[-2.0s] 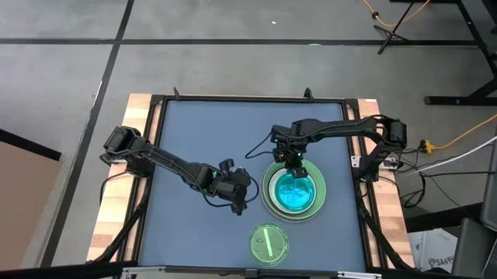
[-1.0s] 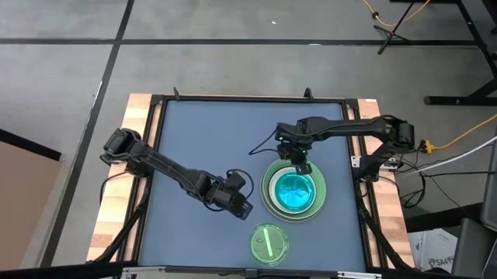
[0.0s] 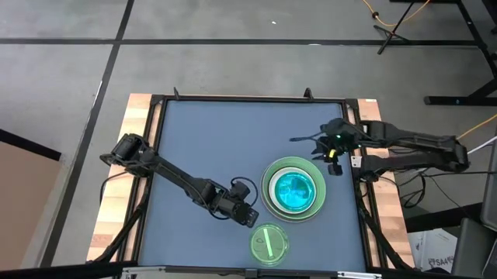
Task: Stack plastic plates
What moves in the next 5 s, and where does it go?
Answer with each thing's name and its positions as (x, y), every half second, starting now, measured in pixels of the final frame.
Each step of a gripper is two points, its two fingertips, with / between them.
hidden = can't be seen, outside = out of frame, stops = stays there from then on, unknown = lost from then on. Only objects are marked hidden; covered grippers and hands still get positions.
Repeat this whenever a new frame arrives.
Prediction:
transparent green plastic plate: (269, 244) (269, 244) (269, 244) (270, 244) (271, 245) (273, 245) (275, 246) (280, 234) (287, 215) (295, 196) (296, 189)
robot's left gripper: (250, 210)/(253, 212) (252, 223)/(255, 225) (252, 229)/(255, 231) (254, 232)/(257, 234) (255, 232)/(257, 233) (256, 232)/(256, 232) (258, 233)/(258, 233) (267, 225)/(267, 225) (279, 207)/(279, 207) (284, 183)/(284, 183) (281, 179)/(281, 179)

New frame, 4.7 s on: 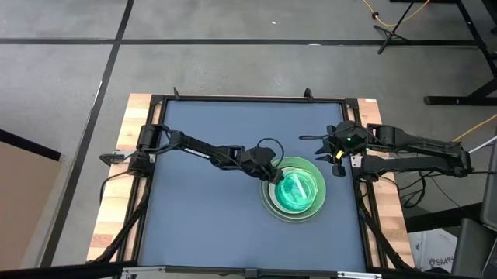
robot's left gripper: (284, 179)/(284, 179) (281, 180)/(281, 180) (280, 180)/(280, 180) (280, 183)/(280, 183) (279, 182)/(279, 182) (279, 182)/(279, 182) (278, 180)/(280, 181) (279, 180)/(281, 181) (281, 176)/(283, 178) (280, 170)/(281, 172) (259, 150)/(260, 150)
robot's right gripper: (316, 159)/(315, 154) (316, 159)/(315, 154) (316, 159)/(315, 154) (316, 159)/(315, 154) (316, 159)/(315, 154) (316, 159)/(315, 154) (316, 159)/(315, 154) (317, 159)/(316, 155) (317, 159)/(316, 155) (316, 159)/(316, 155) (306, 151)/(306, 146)

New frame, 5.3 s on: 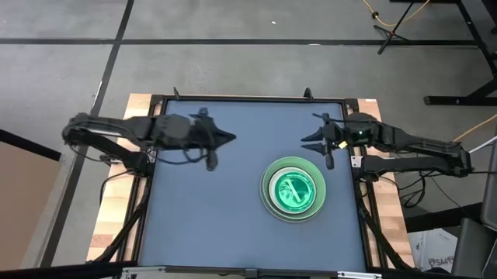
robot's left gripper: (238, 137)/(238, 137) (204, 126)/(204, 127) (191, 129)/(191, 129) (183, 133)/(183, 133) (183, 138)/(183, 138) (184, 140)/(184, 140) (190, 145)/(190, 145) (193, 144)/(193, 144) stops
robot's right gripper: (302, 145)/(302, 141) (302, 141)/(302, 136) (324, 139)/(324, 138) (331, 145)/(331, 145) (326, 150)/(326, 150) (325, 152)/(325, 152) (316, 154)/(316, 154) (313, 155)/(313, 155) stops

